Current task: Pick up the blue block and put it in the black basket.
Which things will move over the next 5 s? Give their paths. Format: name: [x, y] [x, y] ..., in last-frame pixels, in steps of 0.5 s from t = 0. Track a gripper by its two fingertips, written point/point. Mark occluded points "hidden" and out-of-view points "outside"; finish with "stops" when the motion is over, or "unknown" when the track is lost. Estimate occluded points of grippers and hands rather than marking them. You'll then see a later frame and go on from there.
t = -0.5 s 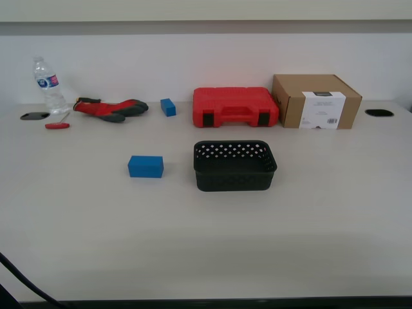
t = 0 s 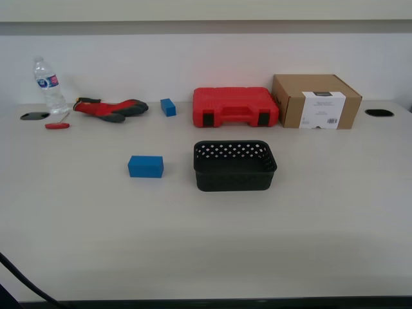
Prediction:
blue block: [145, 167] [145, 167] [145, 167] [145, 167] [145, 167] [145, 167] [145, 167] [147, 168] [165, 161] [209, 137] [234, 133]
robot's left gripper: outside outside outside [129, 38]/[129, 38] [134, 148]/[134, 148] [132, 132]/[138, 150] [137, 150]/[139, 168] [145, 171]/[147, 189] [144, 175]/[146, 184] [201, 104]/[203, 113] [227, 150]/[229, 159]

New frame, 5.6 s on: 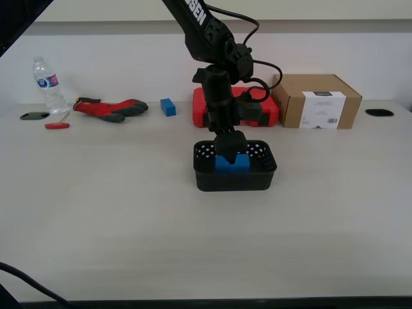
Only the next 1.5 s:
robot's left gripper: [227, 149]/[233, 165] [230, 155]/[231, 156] stops

